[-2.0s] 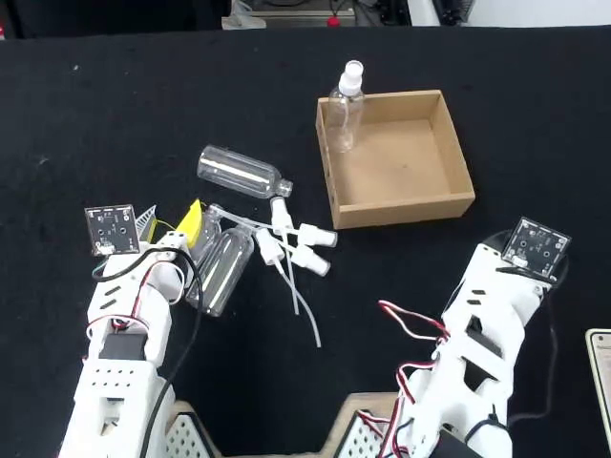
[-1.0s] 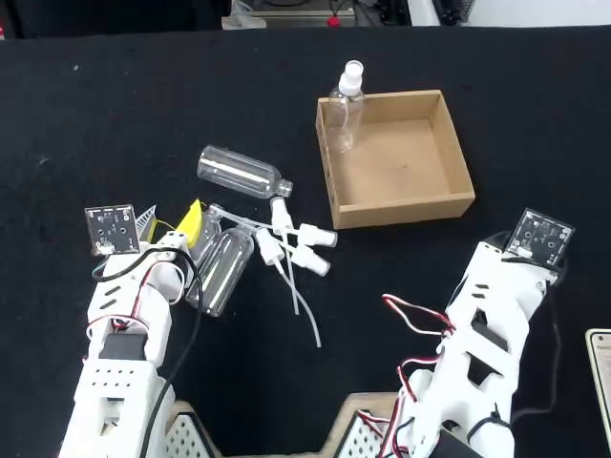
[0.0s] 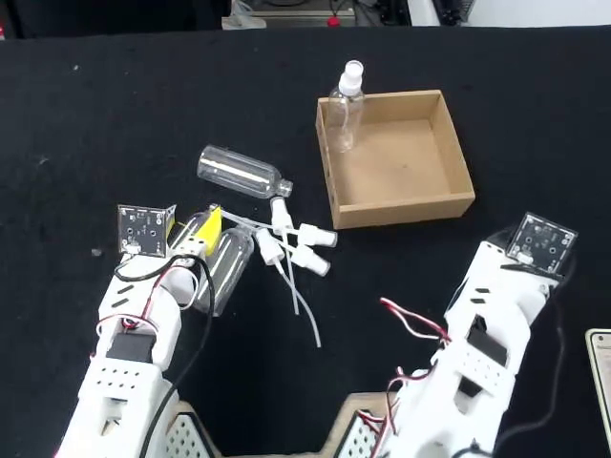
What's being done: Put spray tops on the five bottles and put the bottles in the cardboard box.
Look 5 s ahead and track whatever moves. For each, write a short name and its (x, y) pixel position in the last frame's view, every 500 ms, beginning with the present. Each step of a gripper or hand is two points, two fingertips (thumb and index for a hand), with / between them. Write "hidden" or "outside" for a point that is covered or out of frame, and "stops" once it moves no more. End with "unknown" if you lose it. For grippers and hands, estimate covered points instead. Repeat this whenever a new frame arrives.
clear plastic bottle: hidden hidden hidden hidden hidden hidden hidden hidden (361, 249) (335, 239) (340, 254)
left gripper: (176, 205)/(219, 207) (176, 205)/(219, 207) (176, 205)/(219, 207) (176, 205)/(219, 207) (176, 205)/(219, 207) (176, 205)/(219, 207) (176, 205)/(219, 207) (177, 205)/(220, 207) (177, 205)/(220, 207) (169, 204)/(213, 204) (134, 200)/(178, 196)
right gripper: (510, 229)/(540, 240) (506, 231)/(537, 242) (510, 227)/(540, 239) (503, 229)/(533, 240) (502, 228)/(532, 238) (500, 226)/(530, 236) (510, 226)/(540, 236) (444, 232)/(480, 232) (338, 237)/(381, 223) (308, 227)/(347, 213) (315, 244)/(354, 231)

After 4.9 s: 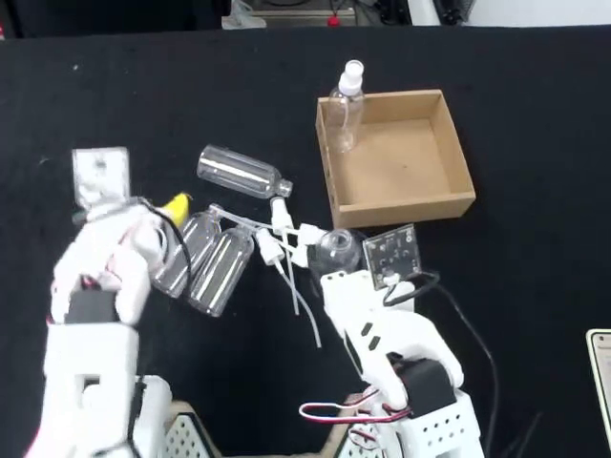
clear plastic bottle: (337, 255) (352, 250) (393, 248) (419, 246) stops
white spray top: (297, 252) (297, 252) (297, 252) (297, 252) (297, 252) (297, 252) (297, 252) (297, 252) (297, 253) (296, 256) (291, 165)
left gripper: (139, 198)/(184, 194) (113, 206)/(151, 203) (200, 228)/(231, 239) (259, 243)/(284, 266) (269, 249)/(287, 278) (289, 250)/(301, 281) (293, 252)/(300, 283) (297, 252)/(299, 280) (303, 253)/(299, 277) (291, 245)/(286, 268) (191, 218)/(194, 240)
right gripper: (311, 245)/(350, 232) (328, 241)/(368, 230) (370, 237)/(410, 232) (398, 233)/(438, 232) (401, 230)/(442, 232) stops

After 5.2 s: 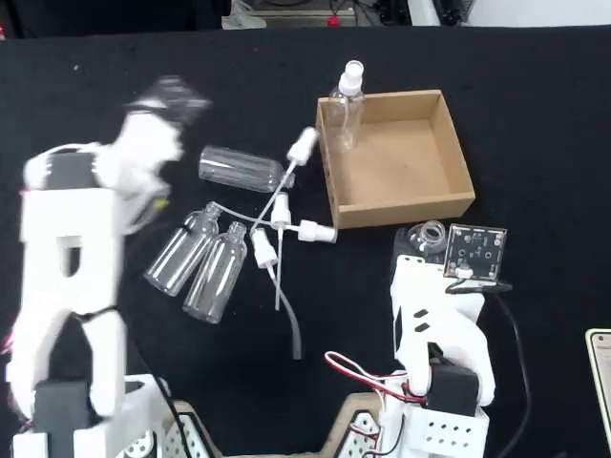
clear plastic bottle: (424, 245) (424, 245) (424, 245) (424, 245) (424, 245) (424, 245) (424, 245) (424, 245) (424, 245) (425, 245) (368, 239)
clear plastic bottle: (182, 251) (182, 251) (182, 251) (180, 249) (178, 248) (172, 245) (165, 241) (165, 241) (165, 241) (165, 241) hidden
clear plastic bottle: (216, 274) (216, 274) (215, 274) (210, 273) (207, 273) (201, 272) stops
white spray top with curved tube: (274, 274) (275, 274) (275, 274) (275, 274) (275, 274) (274, 274) (268, 277) (255, 282) (246, 282) (220, 246) (200, 182)
white spray top: (298, 229) (316, 209) stops
left gripper: (134, 208)/(141, 227) (143, 216)/(160, 232) (229, 238)/(258, 253) (237, 244)/(268, 256) (239, 245)/(271, 255) (234, 243)/(268, 247) (244, 247)/(272, 253) (247, 249)/(269, 256) (243, 251)/(265, 258) (219, 215)/(242, 222) (192, 155)/(221, 160)
right gripper: (402, 229)/(443, 232) (402, 229)/(443, 232) (402, 229)/(443, 232) (402, 229)/(443, 232) (402, 229)/(443, 232) (402, 229)/(443, 232) (402, 229)/(443, 232) (402, 229)/(443, 232) (402, 229)/(443, 232) (403, 229)/(445, 232) (341, 228)/(385, 218)

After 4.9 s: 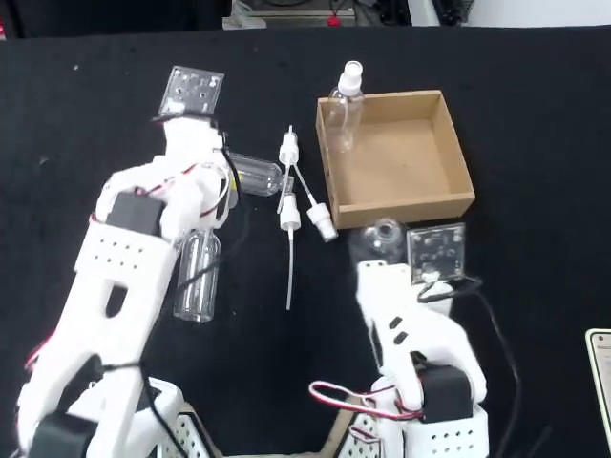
clear plastic bottle: (381, 244) (318, 219) (314, 228) (310, 227) stops
white spray top with curved tube: (198, 196) (207, 129) (268, 140) (235, 155) (260, 159) (296, 155) (313, 149) (310, 162) (312, 177) (311, 201) (309, 210)
left gripper: (191, 169)/(218, 174) (194, 99)/(235, 105) (252, 114)/(302, 128) (211, 129)/(272, 142) (238, 133)/(297, 150) (281, 129)/(330, 147) (304, 122)/(343, 138) (301, 139)/(339, 156) (305, 157)/(339, 174) (298, 156)/(345, 177) (251, 142)/(304, 157)
right gripper: (355, 233)/(398, 226) (286, 210)/(330, 187) (284, 221)/(325, 198) (279, 219)/(321, 197) stops

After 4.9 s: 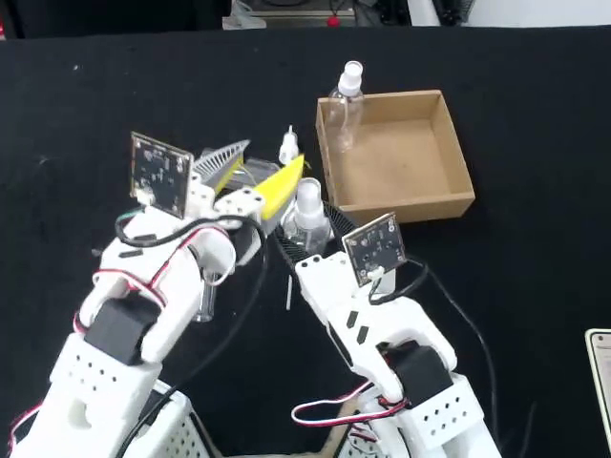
clear plastic bottle: (306, 228) (308, 229) (310, 229) (377, 205) (412, 138) (415, 120) (408, 116) (396, 114) (388, 113) (383, 113) (382, 113)
white spray top with curved tube: (308, 209) (310, 212) (313, 212) (387, 188) (427, 116) (429, 95) (421, 91) (408, 89) (400, 86) (393, 85) (391, 84)
left gripper: (250, 140)/(304, 155) (252, 150)/(306, 169) (252, 168)/(307, 192) (202, 189)/(252, 200) (193, 213)/(239, 216) (194, 219)/(239, 219) stops
right gripper: (277, 221)/(318, 199) (278, 223)/(320, 201) (280, 223)/(322, 201) (347, 190)/(401, 182) (389, 119)/(435, 118) (397, 99)/(437, 102) (393, 95)/(431, 100) (382, 93)/(419, 98) (373, 93)/(411, 97) (367, 94)/(405, 96) (366, 94)/(404, 96)
human hand: outside outside outside outside outside outside outside (452, 452)/(426, 434) (442, 446)/(413, 432) (431, 450)/(404, 436) (440, 456)/(415, 438)

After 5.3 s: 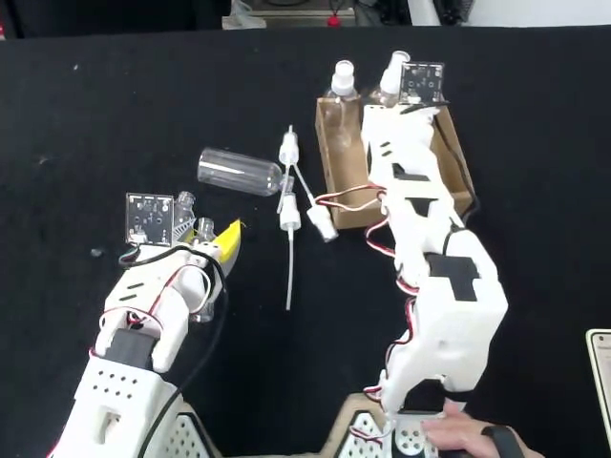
clear plastic bottle: (382, 113) (386, 113) (389, 113) (391, 114) (393, 114) stops
white spray top with curved tube: (391, 84) (396, 85) (400, 85) (403, 86) (405, 84) stops
right gripper: (366, 94)/(404, 96) (370, 93)/(411, 96) (373, 92)/(415, 96) (375, 92)/(420, 96) (377, 92)/(423, 97) (379, 92)/(426, 97) (379, 94)/(428, 99) (379, 106)/(427, 109) (382, 110)/(431, 114) (367, 138)/(413, 137) (348, 173)/(389, 166)
human hand: (449, 456)/(425, 435) (441, 456)/(419, 439) (435, 456)/(412, 444) (430, 456)/(406, 448) (430, 456)/(406, 451) (430, 456)/(406, 453) (435, 456)/(413, 453) (446, 456)/(425, 455) outside outside outside

